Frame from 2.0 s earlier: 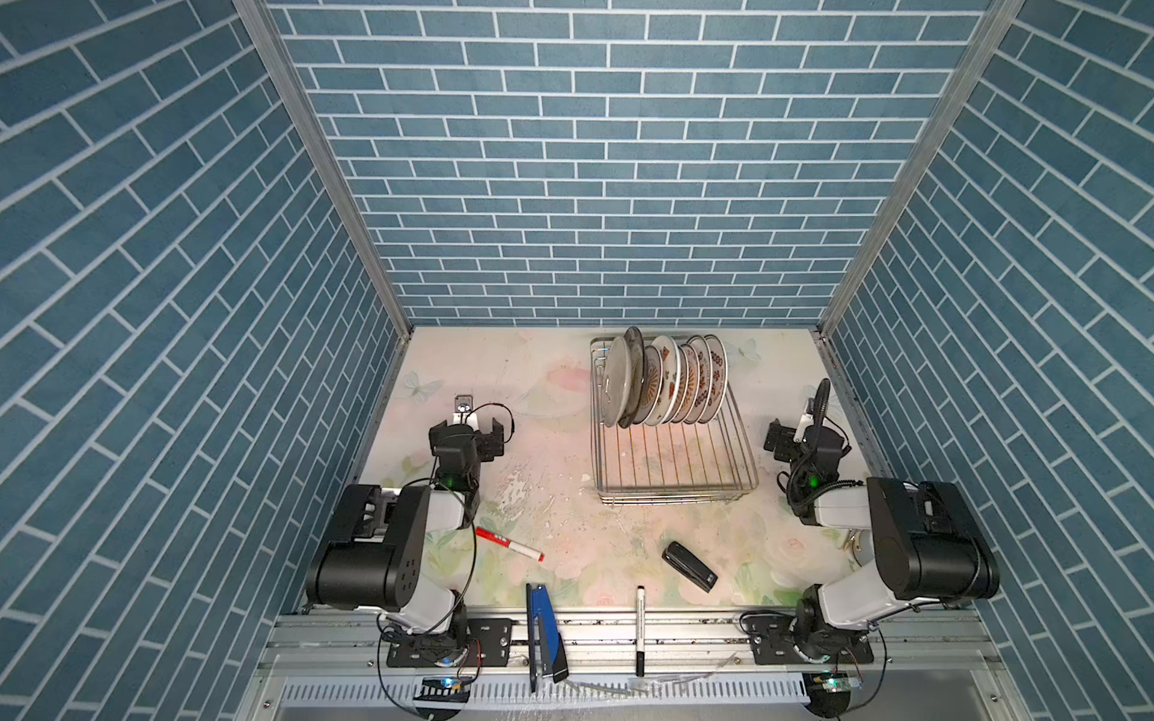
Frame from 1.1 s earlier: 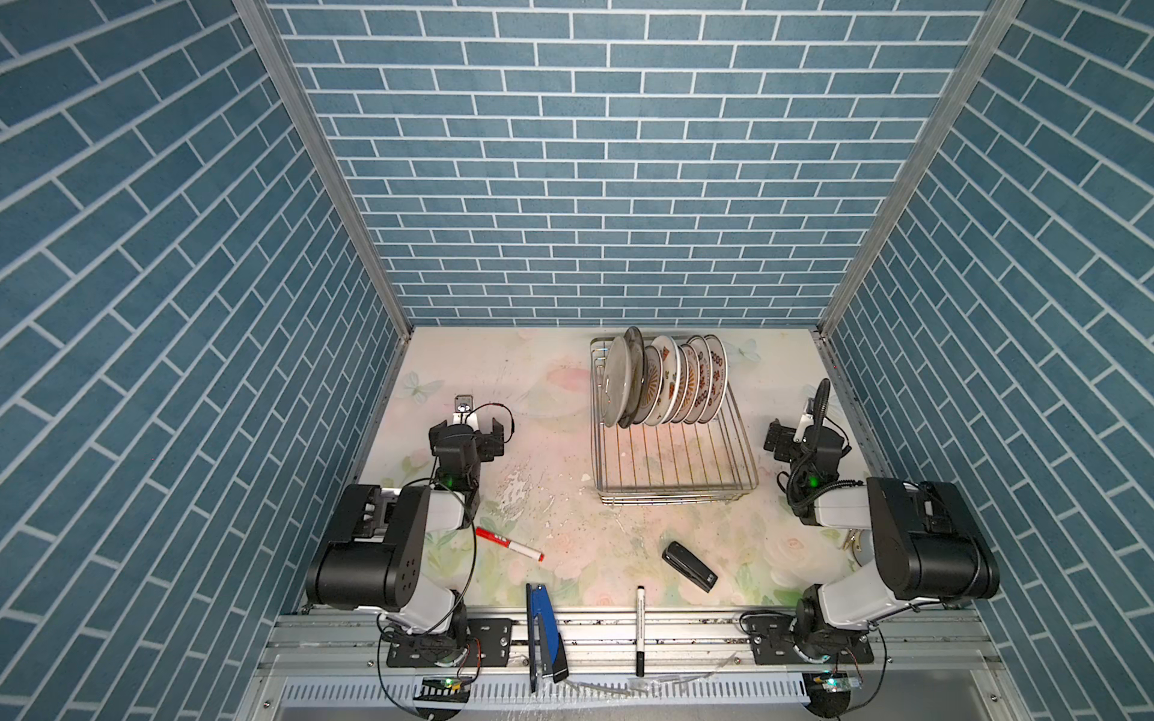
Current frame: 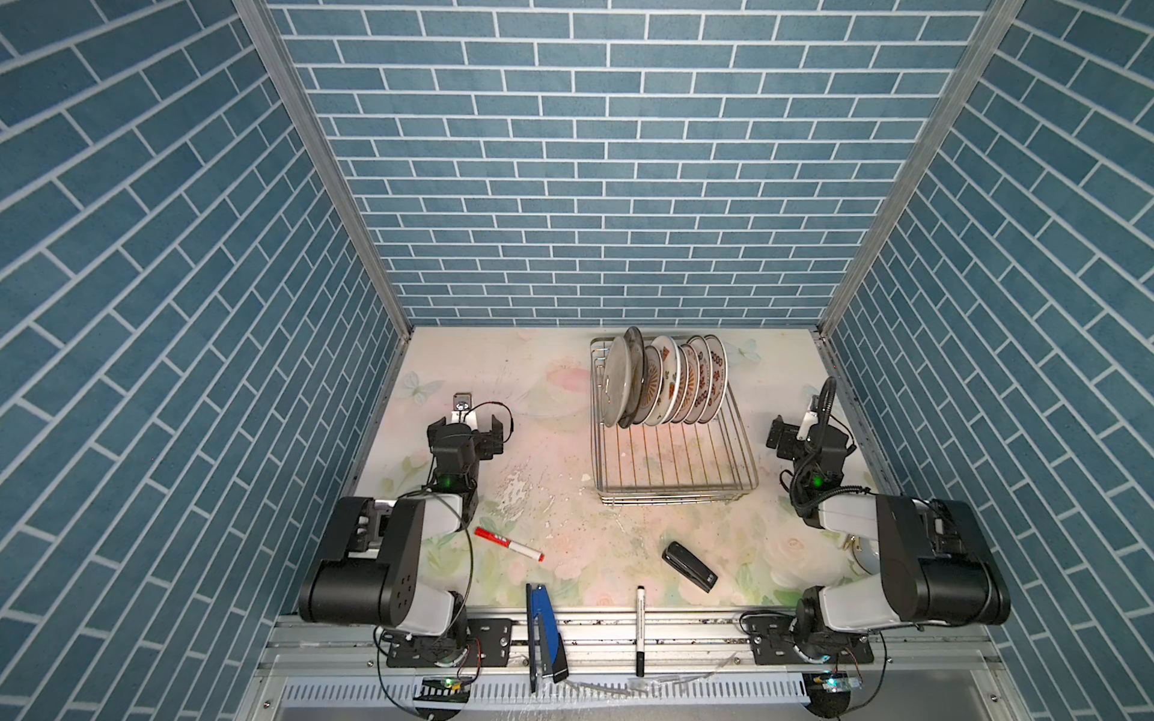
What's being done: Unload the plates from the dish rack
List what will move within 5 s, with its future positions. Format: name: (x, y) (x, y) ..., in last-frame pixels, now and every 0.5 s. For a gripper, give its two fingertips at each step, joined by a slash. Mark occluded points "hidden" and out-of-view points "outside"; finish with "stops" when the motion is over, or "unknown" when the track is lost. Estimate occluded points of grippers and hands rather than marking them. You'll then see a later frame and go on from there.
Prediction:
robot's left gripper: (447, 419)/(493, 418) (449, 404)/(494, 394) (490, 427)/(514, 411) (543, 410)/(573, 408) (560, 402)/(591, 400) (565, 399)/(596, 397) (563, 404)/(596, 404) (558, 413)/(592, 411) stops
robot's right gripper: (779, 419)/(826, 428) (796, 405)/(838, 426) (761, 409)/(786, 420) (675, 376)/(711, 377) (640, 357)/(665, 353) (638, 354)/(650, 352) (642, 352)/(648, 352) (638, 349)/(643, 348) (630, 342)/(634, 341) (630, 335)/(634, 333) (645, 319)/(649, 317)

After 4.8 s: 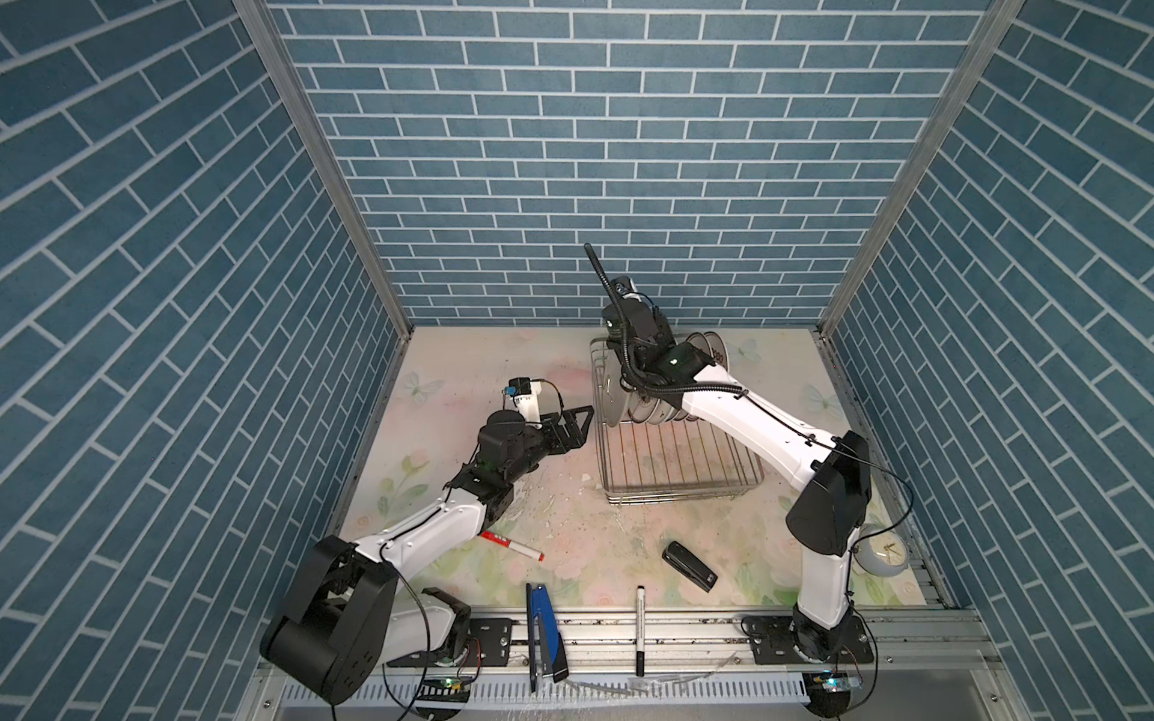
cream plate with dark striped rim: (629, 355) (642, 353) (678, 364) (675, 392) (655, 412) (645, 407) (641, 405) (637, 402) (639, 413) (635, 428) (615, 435)
robot's left gripper: (561, 415)/(593, 410) (555, 413)/(587, 410) (577, 415)/(608, 420) (586, 414)/(615, 421) (597, 419)/(621, 424) (600, 424)/(608, 425) (602, 427)/(607, 427) (604, 425)/(606, 424) (603, 426)/(605, 426) (602, 435)/(604, 435) (576, 439)/(578, 438)
robot's right gripper: (640, 320)/(645, 318) (655, 322)/(660, 320) (695, 332)/(700, 330) (715, 366)/(719, 365) (690, 386)/(693, 385) (684, 372)/(685, 372) (676, 372)/(677, 372) (675, 371)/(675, 371) (664, 381)/(672, 382) (660, 391)/(678, 394) (663, 392)/(685, 396)

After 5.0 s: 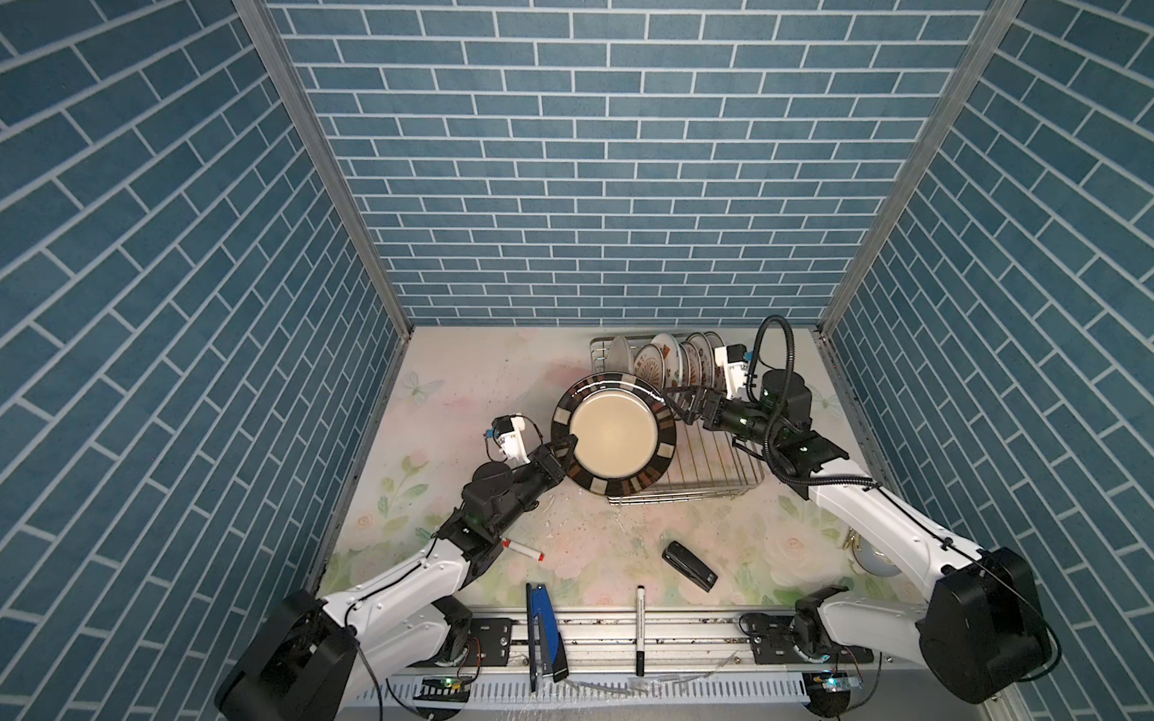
cream plate with dark striped rim: (613, 434) (567, 423) (526, 416) (510, 428) (497, 437) (489, 431) (483, 418) (476, 402) stops
robot's left gripper: (574, 438)/(576, 437) (534, 434)/(535, 432) (496, 436)/(497, 433) (483, 451)/(484, 448) (471, 459)/(472, 456) (464, 455)/(465, 452) (458, 440)/(459, 437) (452, 424)/(453, 421) (451, 426)/(451, 420) (442, 431)/(447, 400) (434, 448)/(439, 410)
robot's right gripper: (663, 392)/(685, 396) (644, 410)/(672, 401) (618, 407)/(649, 390) (574, 408)/(606, 387) (536, 411)/(567, 392) (528, 421)/(558, 404) (522, 430)/(550, 413) (510, 415)/(538, 400) stops

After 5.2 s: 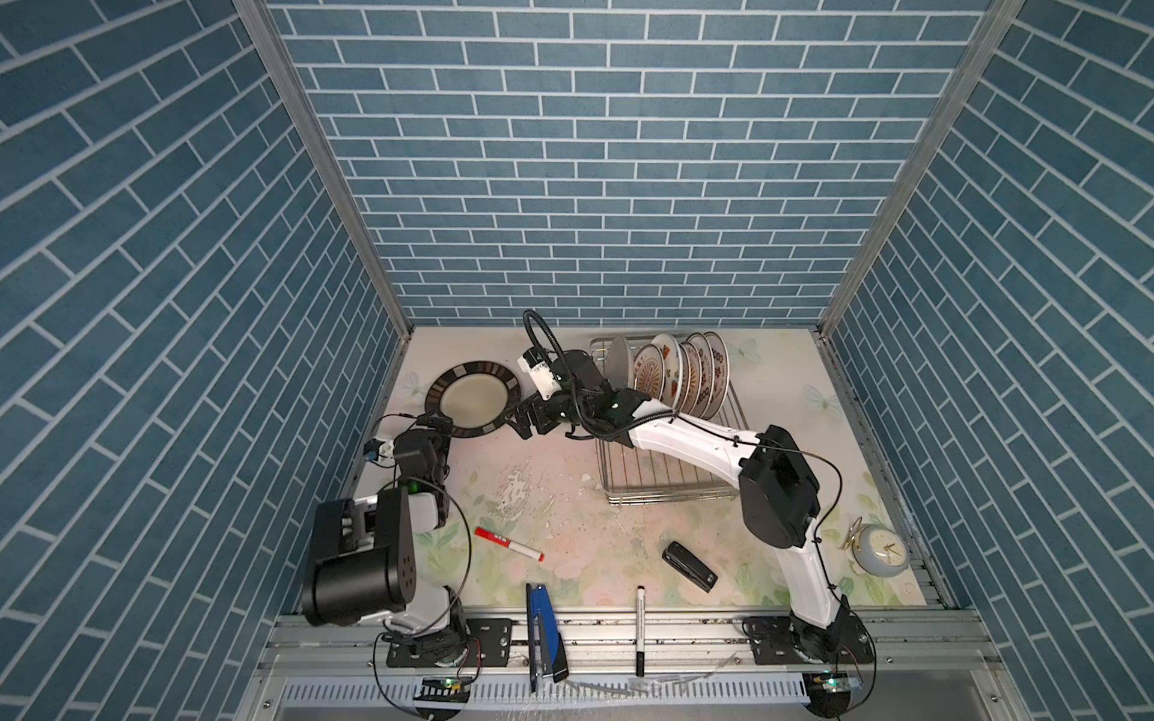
robot's left gripper: (430, 448)/(436, 411) (454, 426)/(471, 396) (538, 422)/(564, 417) (548, 429)/(576, 428) (567, 429)/(594, 429) (568, 426)/(596, 424) (563, 427)/(593, 424) (562, 430)/(592, 426) stops
robot's right gripper: (503, 415)/(537, 394) (544, 411)/(584, 389) (619, 392)/(665, 378) (612, 382)/(651, 370) (623, 364)/(646, 358) (622, 360)/(637, 356) (623, 360)/(635, 357) (620, 352)/(625, 351) stops

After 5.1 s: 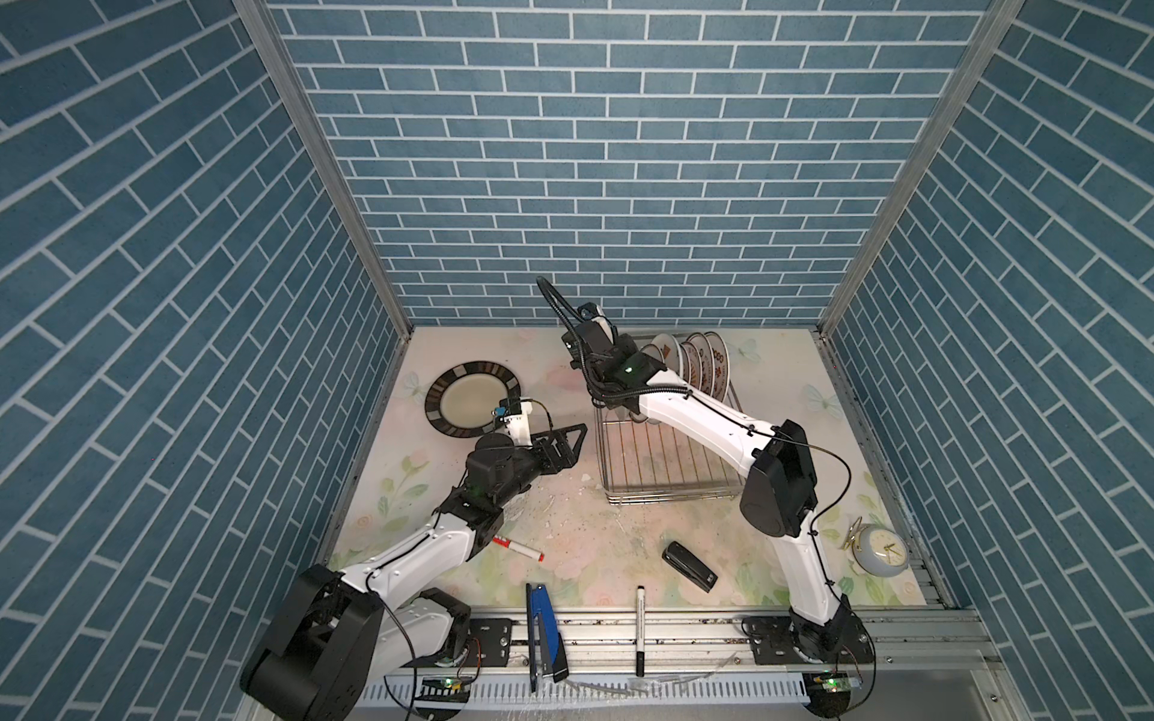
plain white plate: (599, 364) (606, 364) (628, 375) (648, 391) (650, 406) (641, 404) (638, 403) (642, 402) (643, 406) (639, 414) (624, 413)
robot's left gripper: (556, 433)/(586, 428) (556, 432)/(586, 426) (558, 432)/(585, 430) (574, 431)/(602, 434) (583, 433)/(610, 434) (602, 428)/(617, 428) (607, 425)/(611, 424) (612, 425)/(614, 423) (613, 426)/(615, 425) (609, 437)/(611, 436) (594, 435)/(596, 434)
robot's right gripper: (616, 343)/(621, 341) (625, 335)/(630, 333) (643, 340)/(648, 338) (682, 355)/(688, 354) (677, 374)/(681, 374) (667, 375)/(670, 376) (666, 373)/(668, 373) (667, 373)/(670, 373) (659, 376)/(671, 377) (645, 385)/(669, 389) (650, 383)/(676, 386)

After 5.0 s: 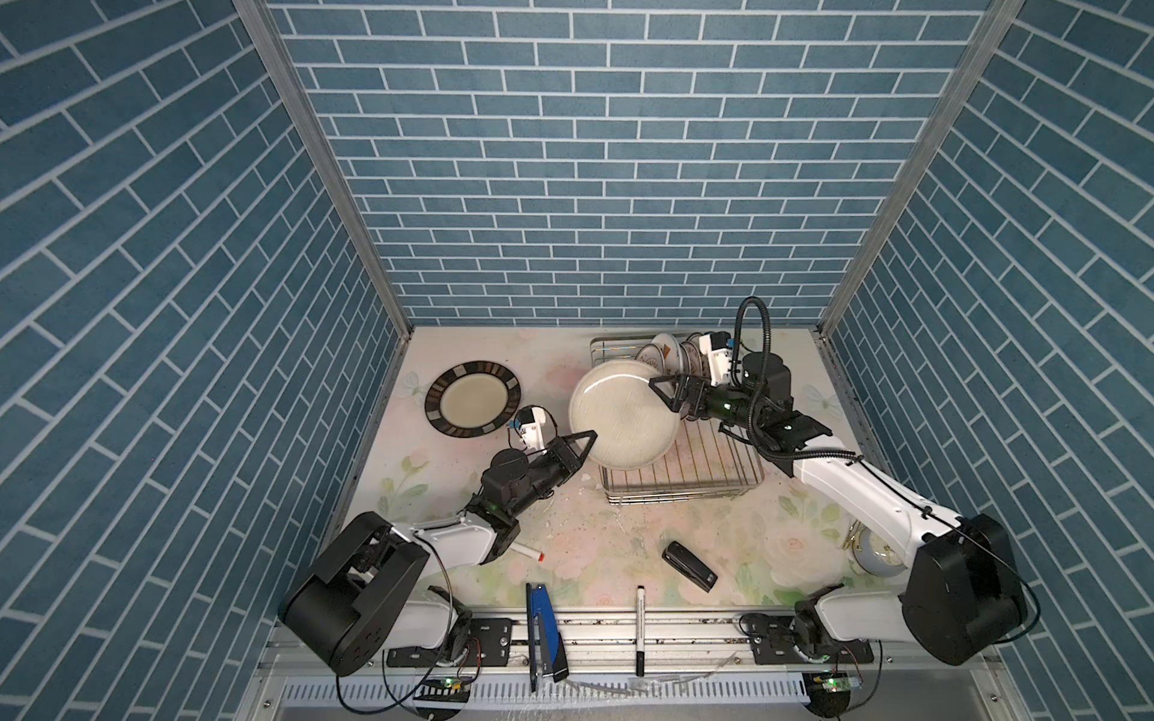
plain white plate: (624, 413) (571, 401) (524, 396) (493, 397) (480, 400) (475, 398) stops
robot's left gripper: (594, 435)/(596, 434) (547, 427)/(548, 425) (501, 423)/(502, 420) (477, 431)/(478, 427) (467, 428)/(468, 424) (464, 426)/(465, 422) (462, 423)/(462, 419) (461, 416)/(462, 412) (460, 419)/(462, 413) (458, 425)/(462, 413) (450, 426)/(455, 405)
robot's right gripper: (650, 383)/(676, 386) (641, 385)/(665, 384) (586, 389)/(616, 375) (555, 376)/(587, 363) (532, 386)/(562, 374) (523, 397)/(551, 385) (516, 402)/(544, 390) stops

